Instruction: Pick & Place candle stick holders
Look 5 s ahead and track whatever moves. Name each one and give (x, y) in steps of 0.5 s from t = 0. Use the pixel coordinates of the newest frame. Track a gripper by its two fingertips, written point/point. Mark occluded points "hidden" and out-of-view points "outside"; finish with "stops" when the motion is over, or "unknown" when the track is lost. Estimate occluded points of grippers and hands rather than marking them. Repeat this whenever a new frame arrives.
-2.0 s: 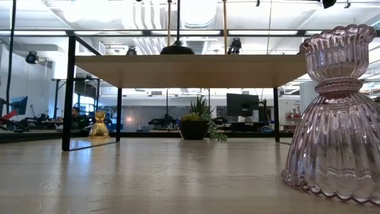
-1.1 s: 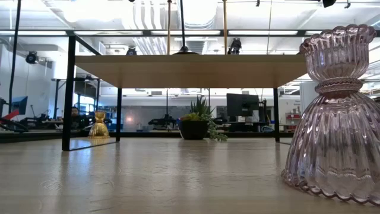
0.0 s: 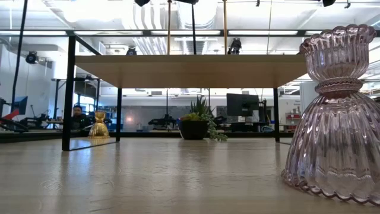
robot's left gripper: outside outside outside outside outside outside (173, 4)/outside (168, 37)/(169, 37) (176, 44)/(176, 44) (179, 56)/(179, 56) (182, 60)/(182, 60)

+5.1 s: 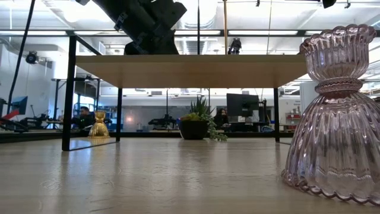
robot's left gripper: (183, 60)/(183, 60) (174, 51)/(174, 51) (147, 15)/(147, 15) (127, 14)/(127, 14) (118, 15)/(118, 15) stops
robot's right gripper: outside outside outside outside (243, 4)/(243, 4) (232, 11)/(233, 13) (226, 20)/(231, 25) (223, 25)/(226, 29) (223, 27)/(224, 28) stops

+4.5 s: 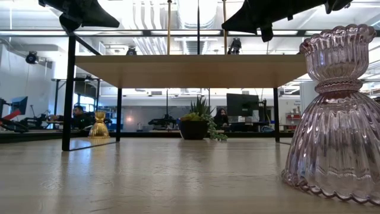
robot's right gripper: (223, 27)/(223, 28) (225, 28)/(225, 29) (226, 28)/(226, 28) (225, 26)/(227, 30) (229, 24)/(233, 31) (256, 11)/(258, 19) (306, 42)/(308, 45) (330, 63)/(333, 64) (324, 69)/(326, 70) (318, 85)/(321, 85) (318, 94)/(321, 95)

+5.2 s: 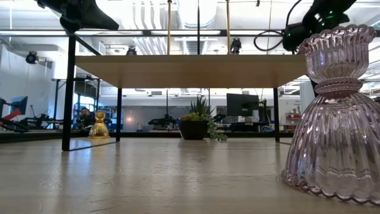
pink glass candle holder: hidden hidden hidden (302, 53) (309, 22) (320, 2) (319, 1) (299, 4) hidden hidden (248, 0)
robot's left gripper: (118, 16)/(118, 16) (118, 16)/(118, 16) (118, 16)/(118, 16) (118, 16)/(118, 16) (118, 16)/(118, 16) (118, 16)/(118, 16) (118, 16)/(118, 16) (117, 19)/(117, 19) outside outside outside
robot's right gripper: (317, 100)/(320, 100) (324, 114)/(327, 115) (325, 110)/(325, 110) (319, 65)/(319, 65) (310, 7)/(311, 8) outside outside outside outside outside outside

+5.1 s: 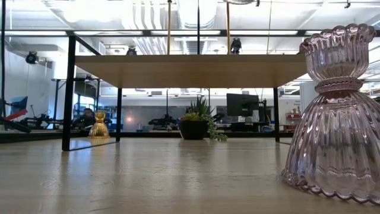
pink glass candle holder: (240, 0) (215, 0) (214, 0) (208, 0) (203, 0) (203, 0) (204, 0) (198, 0) (182, 0) (157, 1) (144, 14)
robot's right gripper: outside outside outside outside outside outside outside outside outside outside (316, 17)/(318, 21)

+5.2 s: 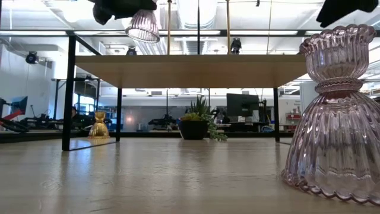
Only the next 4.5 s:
pink glass candle holder: (143, 22) (135, 40) (125, 48) (125, 48) (125, 49) (126, 50) stops
robot's left gripper: (153, 1)/outside (140, 26)/(144, 21) (130, 36)/(133, 32) (130, 37)/(133, 32) (130, 38)/(134, 34) (131, 40)/(135, 35) (131, 40)/(135, 35) (132, 37)/(137, 30) (136, 25)/(140, 16) (130, 35)/(136, 28)

